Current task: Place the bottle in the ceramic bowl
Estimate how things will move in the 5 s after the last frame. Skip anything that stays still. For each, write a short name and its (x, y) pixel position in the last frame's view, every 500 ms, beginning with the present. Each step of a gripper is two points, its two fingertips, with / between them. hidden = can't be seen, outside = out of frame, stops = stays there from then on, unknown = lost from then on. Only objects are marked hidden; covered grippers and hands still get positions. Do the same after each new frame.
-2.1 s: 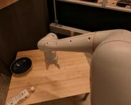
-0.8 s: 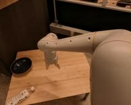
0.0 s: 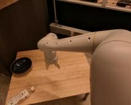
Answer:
robot's right gripper: (46, 68)/(59, 67) (46, 69)/(59, 67) (46, 69)/(59, 67) (44, 72)/(55, 65) (43, 75)/(48, 66) (41, 77)/(44, 67) (41, 78)/(43, 67) (39, 80)/(34, 69) (34, 84)/(25, 74) (28, 94)/(19, 85) (28, 97)/(19, 89)

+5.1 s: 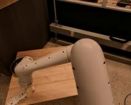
clear plastic bottle with white label: (20, 97) (20, 97) (20, 97) (20, 97) (19, 98) (19, 98) (18, 95) (16, 87) (17, 79) (19, 72) (21, 65)
robot's right gripper: (28, 98)/(19, 89) (29, 97)/(21, 88) (29, 96)/(21, 87) (29, 96)/(22, 87) (30, 98)/(23, 89) (25, 97)/(22, 94) (24, 92)/(24, 91) (22, 83)/(21, 82) (23, 72)/(23, 72) (24, 63)/(24, 63) (26, 62)/(26, 61)

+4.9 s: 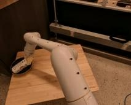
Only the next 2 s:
robot's right gripper: (25, 62)/(25, 62) (27, 63)/(25, 59) stops

